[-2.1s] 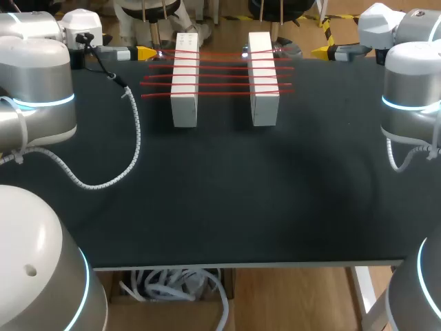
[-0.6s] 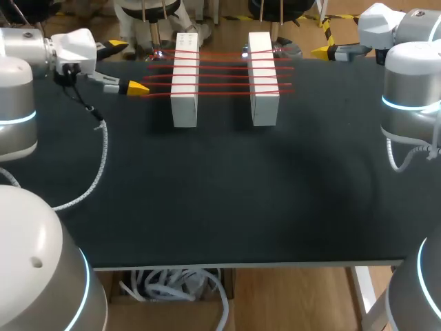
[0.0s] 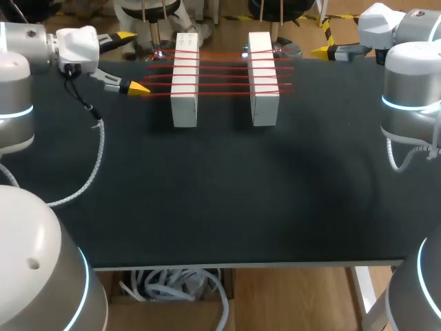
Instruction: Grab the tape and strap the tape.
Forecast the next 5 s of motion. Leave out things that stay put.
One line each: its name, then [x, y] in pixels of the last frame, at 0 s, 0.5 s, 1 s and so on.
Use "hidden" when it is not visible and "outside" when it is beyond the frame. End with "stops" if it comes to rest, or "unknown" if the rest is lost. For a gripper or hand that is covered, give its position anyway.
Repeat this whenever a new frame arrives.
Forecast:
robot's left gripper: [142, 62] [149, 71] [157, 86] [150, 94] [140, 97] [137, 96] [138, 94] [142, 94] [143, 95] [146, 91] [154, 81]

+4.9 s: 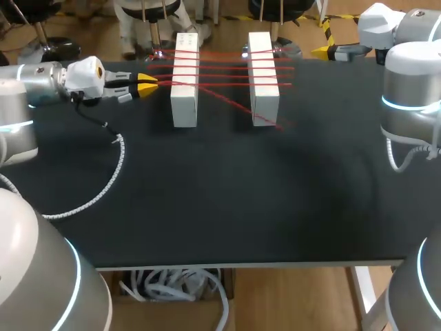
red wire tie: [218, 97] [229, 79] [229, 80] [232, 70] [248, 57] [250, 67] [251, 70] stops
robot's left gripper: [152, 82] [160, 70] [159, 67] [162, 57] [170, 53] [173, 60] stops
robot's right gripper: [334, 36] [334, 36] [334, 36] [334, 36] [334, 36] [334, 36] [334, 36] [348, 33] [353, 68] [345, 90] [342, 95]

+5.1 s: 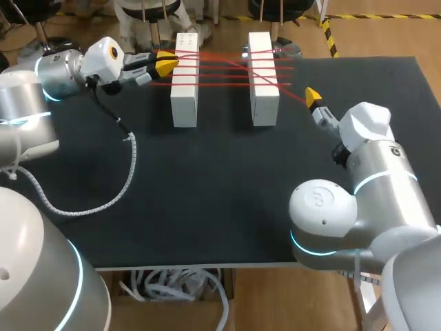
robot's right gripper: [341, 99] [330, 113] [327, 112] [326, 108] [315, 117] [307, 107] [301, 98] [301, 91] [304, 93] [307, 90] [310, 92]

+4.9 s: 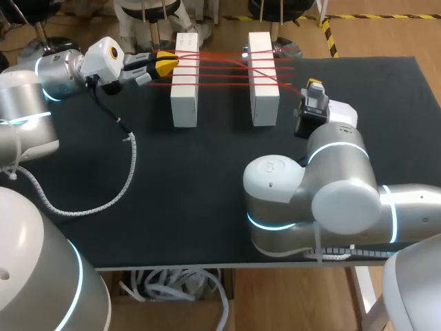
red wire tie: [252, 70] [253, 77] [254, 75] [256, 76] [256, 83] [258, 92] [261, 97] [262, 99] [262, 99] [260, 96] [260, 91]
robot's left gripper: [173, 59] [173, 59] [173, 59] [173, 59] [166, 66] [175, 68] [188, 67] [196, 74] [197, 70] stops
robot's right gripper: [310, 92] [309, 96] [307, 88] [311, 87] [311, 86] [312, 86] [312, 86] [312, 86] [312, 86] [310, 74] [307, 64]

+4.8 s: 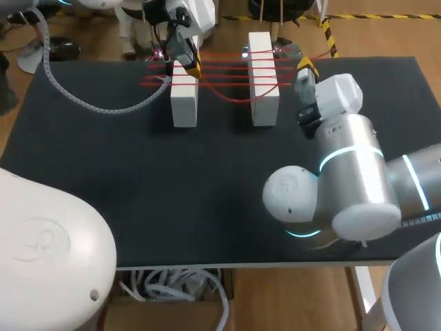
red wire tie: [260, 91] [260, 90] [256, 93] [252, 96] [251, 96] [249, 97] [246, 96] [241, 92] [239, 88] stops
robot's right gripper: [307, 64] [306, 67] [297, 75] [295, 72] [294, 71] [291, 76] [278, 81] [260, 74] [256, 73] [252, 66] [253, 70]

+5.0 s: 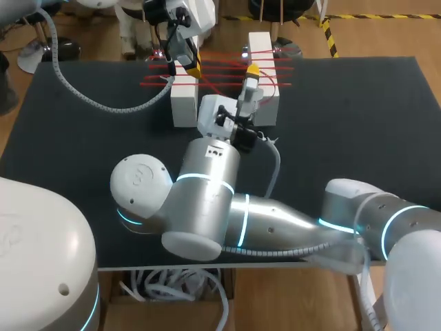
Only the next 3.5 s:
red wire tie: [239, 85] [237, 85] [234, 83] [232, 85] [231, 85] [227, 86] [225, 85] [223, 85]
robot's right gripper: [253, 70] [244, 71] [237, 67] [232, 71] [229, 73] [222, 74] [215, 73] [211, 72]

